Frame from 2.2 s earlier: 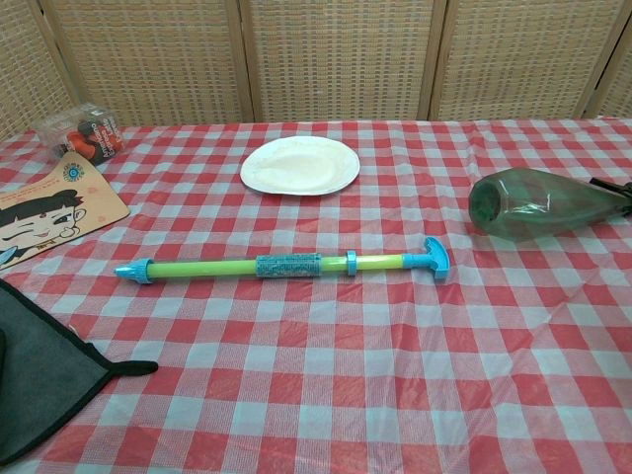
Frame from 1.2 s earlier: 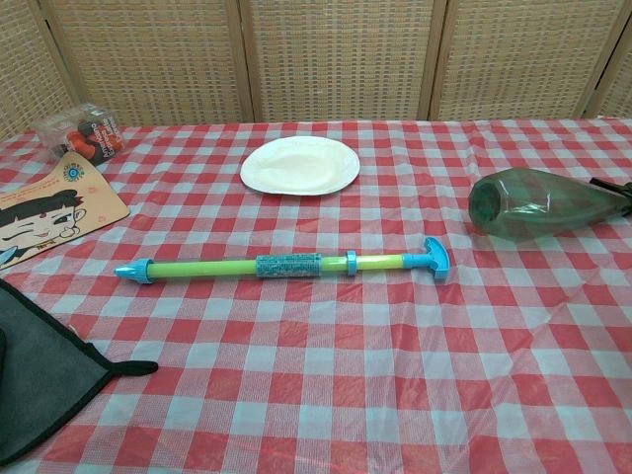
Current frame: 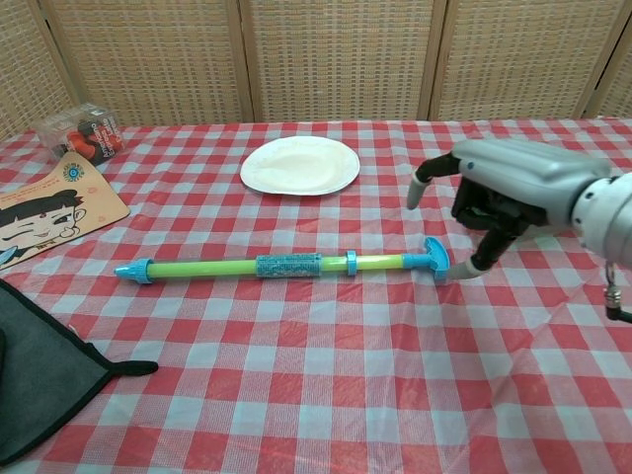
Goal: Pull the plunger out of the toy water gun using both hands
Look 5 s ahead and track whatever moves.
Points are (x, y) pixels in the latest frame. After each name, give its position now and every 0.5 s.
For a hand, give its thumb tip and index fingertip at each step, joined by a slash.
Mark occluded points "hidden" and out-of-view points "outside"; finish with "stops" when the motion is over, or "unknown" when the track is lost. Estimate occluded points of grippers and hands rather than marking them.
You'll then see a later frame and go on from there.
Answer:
green and blue toy water gun: (284, 265) (284, 265) (284, 265) (284, 265) (284, 269) (264, 287) (268, 259) (269, 217) (265, 188) (257, 165) (252, 155)
left robot hand: outside outside outside outside outside outside outside outside (0, 123)/(18, 70) (43, 142)/(63, 99) (83, 161)/(105, 126)
right robot hand: (448, 274)/(411, 206) (405, 265)/(386, 223) (404, 267)/(390, 236) (408, 273)/(397, 245) (413, 281)/(408, 256) (412, 264)/(414, 243) (418, 231)/(423, 211) (411, 201)/(417, 180) (401, 178)/(408, 156) (390, 159)/(397, 138) (388, 151)/(395, 130)

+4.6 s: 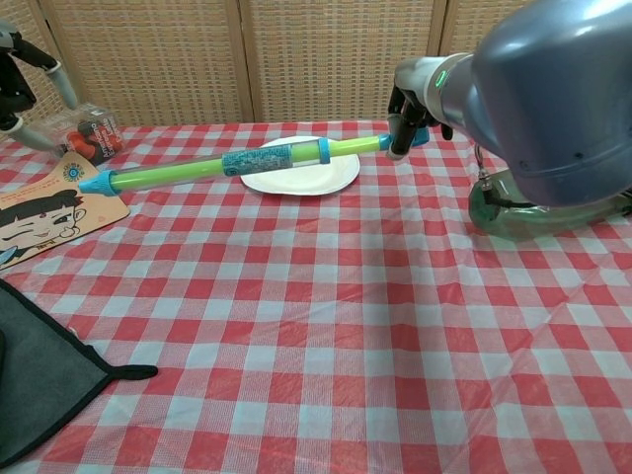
green and blue toy water gun: (255, 161) (252, 153) (249, 150) (249, 147) (254, 144) (273, 131) (282, 118) (292, 116) (311, 127) (362, 186) (370, 218)
left robot hand: (53, 147)/(74, 106) (91, 164)/(113, 131) (112, 179)/(131, 151) (117, 172)/(130, 148) (102, 173)/(115, 148) (63, 168)/(74, 149) (38, 156)/(51, 136) (31, 156)/(45, 136) (25, 158)/(45, 126) (16, 167)/(62, 86) (0, 169)/(37, 88)
right robot hand: (388, 155)/(395, 134) (388, 150)/(395, 128) (388, 150)/(395, 128) (389, 151)/(396, 129) (414, 147)/(422, 125) (488, 125)/(498, 102) (523, 116)/(532, 92) (544, 114)/(554, 89) (563, 120)/(569, 83) (582, 154)/(567, 68) (616, 165)/(585, 83)

